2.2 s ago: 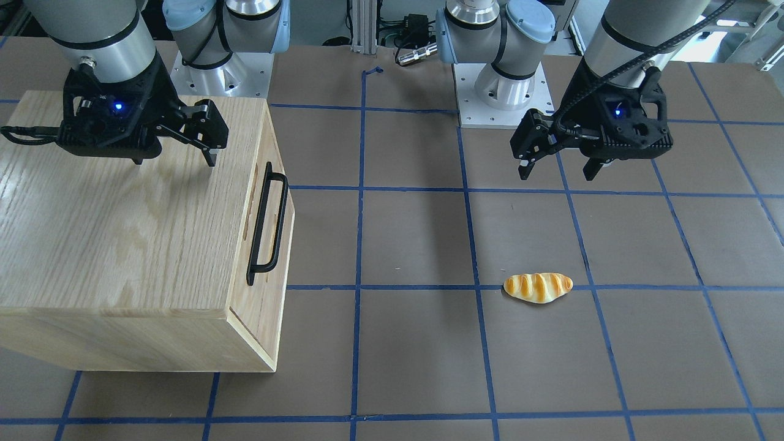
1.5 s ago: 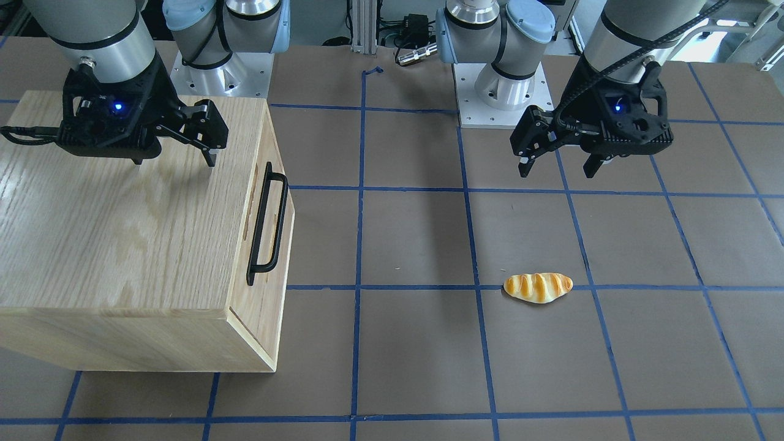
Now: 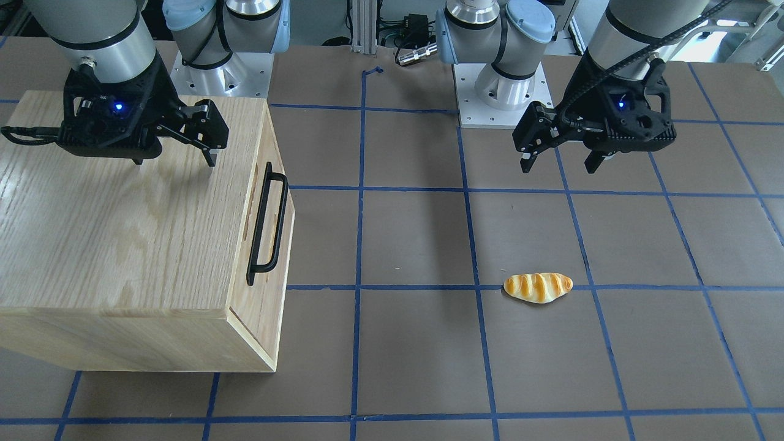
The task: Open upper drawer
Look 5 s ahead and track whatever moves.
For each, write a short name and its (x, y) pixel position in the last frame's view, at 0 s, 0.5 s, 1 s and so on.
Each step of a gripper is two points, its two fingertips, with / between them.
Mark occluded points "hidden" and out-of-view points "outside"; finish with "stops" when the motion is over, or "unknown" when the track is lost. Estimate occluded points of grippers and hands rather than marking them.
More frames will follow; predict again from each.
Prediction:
robot's left gripper: (588, 163)/(527, 165) (572, 180)/(512, 180) (512, 205)/(454, 200) (455, 227)/(397, 220) (408, 231)/(350, 222) (364, 234)/(308, 219) (347, 231)/(292, 215) (338, 226)/(284, 209) (335, 228)/(282, 212) stops

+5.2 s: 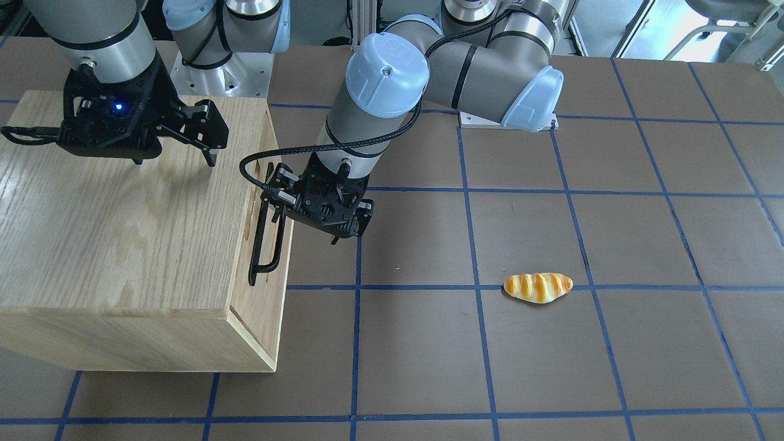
wooden upper drawer with black handle: (185, 227) (188, 227) (192, 227) (196, 227) (201, 227) (209, 227) (217, 227) (228, 227) (239, 227) (251, 227) (262, 227)
robot's left gripper: (336, 234)/(284, 217) (337, 235)/(285, 218) (346, 238)/(293, 222) (349, 236)/(296, 220) (353, 237)/(300, 221) (362, 240)/(308, 225) (371, 239)/(318, 226) (381, 243)/(328, 230) (392, 246)/(339, 234) (405, 249)/(351, 236) (417, 248)/(363, 235)

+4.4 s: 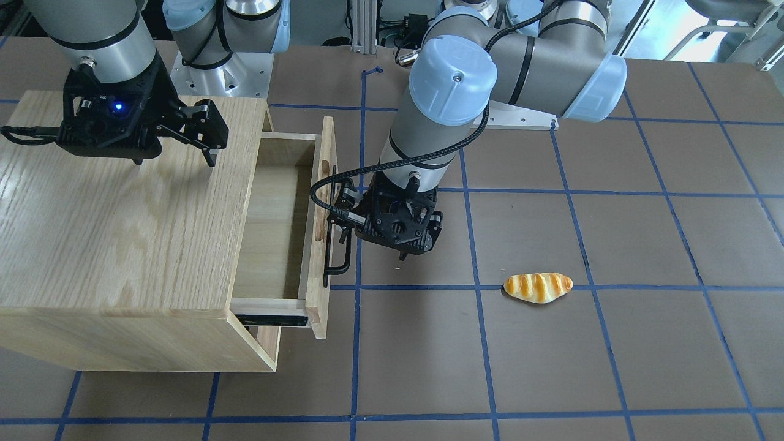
wooden upper drawer with black handle: (249, 227) (260, 227) (271, 227) (280, 227) (290, 227) (301, 227) stops
robot's left gripper: (403, 249)/(349, 236) (415, 249)/(361, 235) (425, 249)/(371, 236) (434, 248)/(380, 234) (439, 248)/(385, 233) (455, 249)/(401, 232) (461, 248)/(407, 230) (474, 219)/(416, 201) (536, 189)/(471, 179) (606, 165)/(539, 167) (603, 161)/(539, 164)

